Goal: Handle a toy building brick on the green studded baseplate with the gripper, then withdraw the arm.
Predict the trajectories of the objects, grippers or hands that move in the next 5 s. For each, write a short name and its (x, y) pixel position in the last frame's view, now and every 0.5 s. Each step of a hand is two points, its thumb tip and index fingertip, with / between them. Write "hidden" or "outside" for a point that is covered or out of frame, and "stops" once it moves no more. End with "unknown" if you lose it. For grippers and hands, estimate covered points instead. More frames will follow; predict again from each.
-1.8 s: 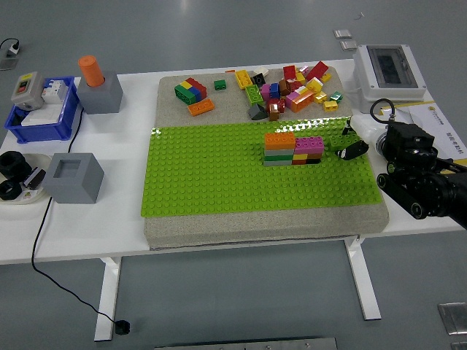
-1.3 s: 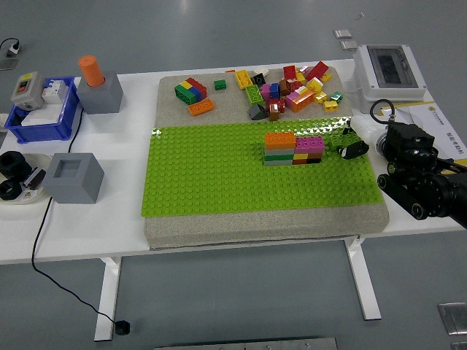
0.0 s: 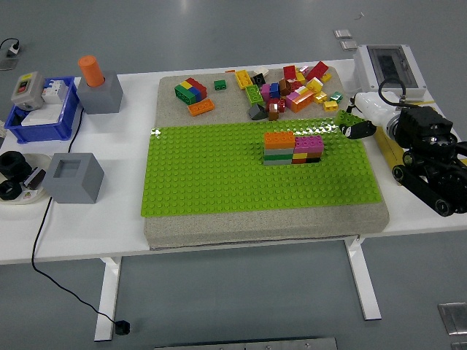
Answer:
lime green building brick: (349, 120) (327, 127) (312, 134) (311, 136) (312, 137) (309, 139) stops
right robot hand: (341, 128)/(348, 111) (317, 134)/(322, 117) (303, 143)/(306, 125) (303, 145)/(307, 127) (305, 146)/(308, 128) (303, 148)/(304, 129) stops

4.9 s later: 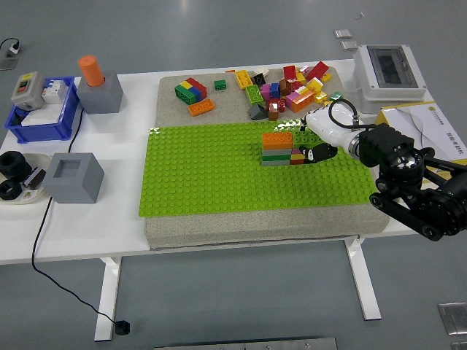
right robot hand: (301, 149)/(302, 131) (301, 148)/(303, 130) (302, 147)/(303, 129) (302, 149)/(300, 125) (302, 148)/(306, 110) (292, 161)/(305, 125) (295, 165)/(307, 133) (296, 166)/(308, 135) (297, 169)/(307, 137) (297, 167)/(309, 139) (301, 112)/(316, 87)

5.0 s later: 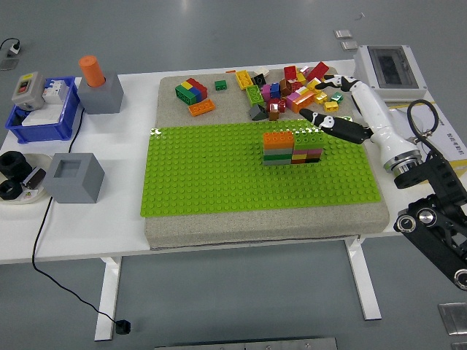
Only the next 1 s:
right robot hand: (301, 112)/(316, 87) (344, 115)/(347, 104) (385, 108)/(364, 116)

